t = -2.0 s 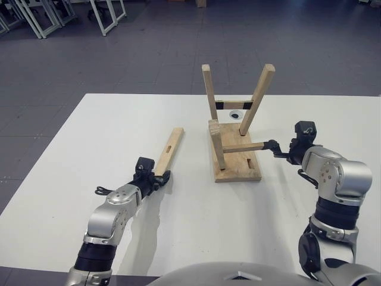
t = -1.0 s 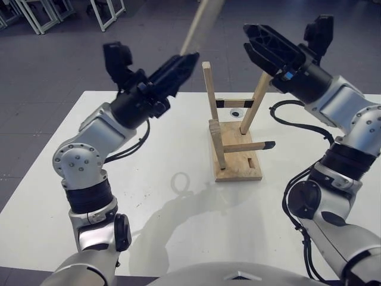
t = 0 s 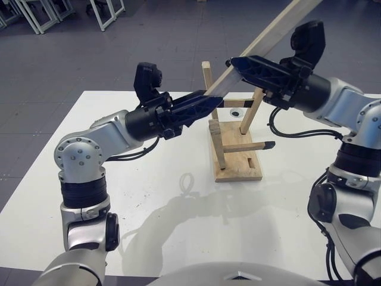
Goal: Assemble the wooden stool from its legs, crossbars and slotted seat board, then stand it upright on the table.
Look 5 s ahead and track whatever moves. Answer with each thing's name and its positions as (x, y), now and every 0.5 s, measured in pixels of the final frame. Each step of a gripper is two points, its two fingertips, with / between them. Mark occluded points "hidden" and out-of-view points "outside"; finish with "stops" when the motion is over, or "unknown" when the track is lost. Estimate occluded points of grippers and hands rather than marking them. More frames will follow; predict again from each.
slotted wooden stool leg: (262, 45) (301, 59) (325, 88) (290, 131) (262, 140) (260, 145) (258, 148) (252, 151) (247, 151) (242, 147) (240, 144)
wooden stool assembly: (236, 128) (236, 128) (236, 128) (234, 128) (220, 128) (216, 127) (216, 127) (215, 127) (216, 127) (218, 128) (220, 125)
left gripper: (210, 91)/(223, 98) (195, 106)/(213, 114) (189, 130)/(211, 141) (164, 157)/(187, 166) (155, 158)/(179, 165) (156, 157)/(179, 165) (157, 157)/(180, 165) (157, 156)/(180, 165) (159, 157)/(182, 165) (161, 157)/(184, 166) (167, 115)/(190, 126)
right gripper: (230, 61)/(226, 63) (270, 74)/(273, 73) (299, 100)/(306, 97) (273, 143)/(282, 135) (244, 151)/(255, 144) (239, 157)/(246, 147) (236, 160)/(242, 149) (232, 161)/(238, 149) (228, 161)/(236, 149) (226, 161)/(235, 148) (225, 157)/(235, 145)

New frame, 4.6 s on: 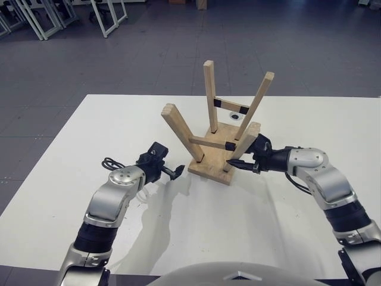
slotted wooden stool leg: (241, 147) (240, 144) (240, 144) (240, 144) (237, 142) (240, 145) (243, 147) (243, 149) (227, 147) (225, 144) (223, 146)
wooden stool assembly: (218, 128) (220, 125) (220, 125) (220, 125) (216, 125) (217, 127) (218, 129) (217, 130) (208, 127) (208, 125) (202, 126)
left gripper: (161, 157)/(185, 166) (174, 114)/(198, 123) (211, 107)/(237, 111) (196, 121)/(221, 122) (213, 127)/(235, 130) (201, 131)/(219, 135) (189, 135)/(203, 140) (167, 128)/(179, 132) (106, 78)/(124, 75) outside (194, 89)/(202, 90)
right gripper: (226, 161)/(235, 148) (225, 157)/(235, 145) (225, 157)/(235, 145) (225, 157)/(235, 145) (223, 155)/(232, 143) (225, 158)/(235, 146) (228, 161)/(237, 148) (227, 163)/(236, 150) (213, 160)/(223, 148) stops

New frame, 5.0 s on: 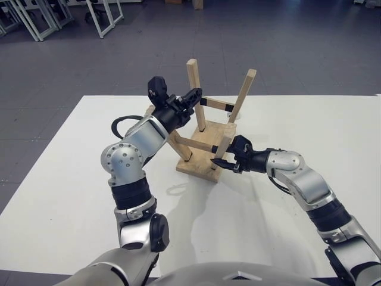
slotted wooden stool leg: (223, 146) (224, 145) (225, 145) (225, 144) (223, 142) (219, 141) (213, 139) (206, 137) (193, 146) (175, 157) (172, 168)
wooden stool assembly: (202, 126) (205, 125) (207, 125) (207, 124) (207, 122) (207, 121) (207, 120) (208, 119) (213, 126) (212, 143) (214, 162)
left gripper: (194, 89)/(202, 90) outside (154, 74)/(171, 75) (163, 31)/(176, 31) (145, 18)/(157, 20) (168, 90)/(182, 101) (183, 105)/(197, 115) (198, 119)/(212, 128) (186, 130)/(199, 141) (161, 135)/(174, 153) (157, 140)/(170, 158)
right gripper: (210, 160)/(220, 147) (211, 158)/(221, 147) (211, 158)/(221, 147) (212, 159)/(223, 148) (217, 169)/(228, 153) (218, 173)/(229, 159) (220, 173)/(232, 159) (222, 173)/(235, 160) (253, 165)/(265, 149) (258, 148)/(260, 128) (260, 149)/(257, 135)

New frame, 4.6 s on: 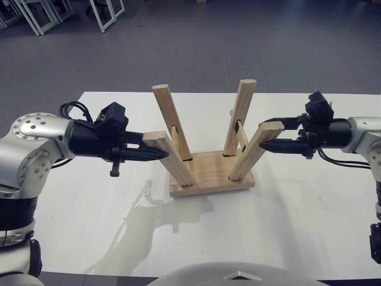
slotted wooden stool leg: (171, 160) (172, 170) (173, 181) (183, 146) (187, 144) (190, 142) (192, 141) (189, 141) (181, 143) (172, 147) (174, 147)
wooden stool assembly: (211, 146) (215, 166) (219, 186) (218, 170) (220, 170) (221, 170) (221, 170) (220, 167) (216, 164) (214, 167) (215, 153)
left gripper: (156, 136)/(169, 155) (158, 141)/(171, 158) (160, 146)/(172, 161) (167, 124)/(172, 126) (163, 147)/(166, 156) (158, 171)/(161, 186) (163, 180)/(165, 200) (174, 177)/(177, 195) (170, 176)/(174, 188) (160, 165)/(164, 169) (160, 132)/(164, 123)
right gripper: (258, 145)/(260, 124) (260, 150)/(256, 138) (261, 154)/(252, 153) (243, 133)/(242, 147) (259, 172)/(256, 169) (275, 211)/(270, 192) (272, 230)/(270, 201) (252, 215)/(256, 192) (254, 194)/(259, 184) (265, 172)/(269, 168) (263, 119)/(268, 128)

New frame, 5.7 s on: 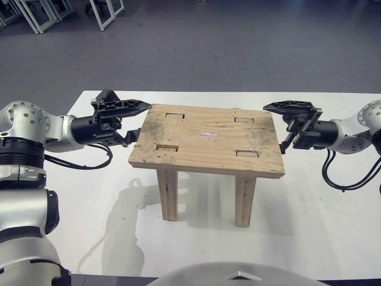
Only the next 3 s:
left gripper: (157, 133)/(152, 106) (134, 112)/(135, 101) (137, 115)/(145, 114) (147, 122)/(160, 123) (147, 118)/(160, 120) stops
right gripper: (263, 108)/(262, 143) (272, 106)/(273, 124) (270, 119)/(281, 124) (259, 118)/(282, 122) (254, 111)/(281, 118) (259, 121)/(285, 125) (260, 124)/(286, 127)

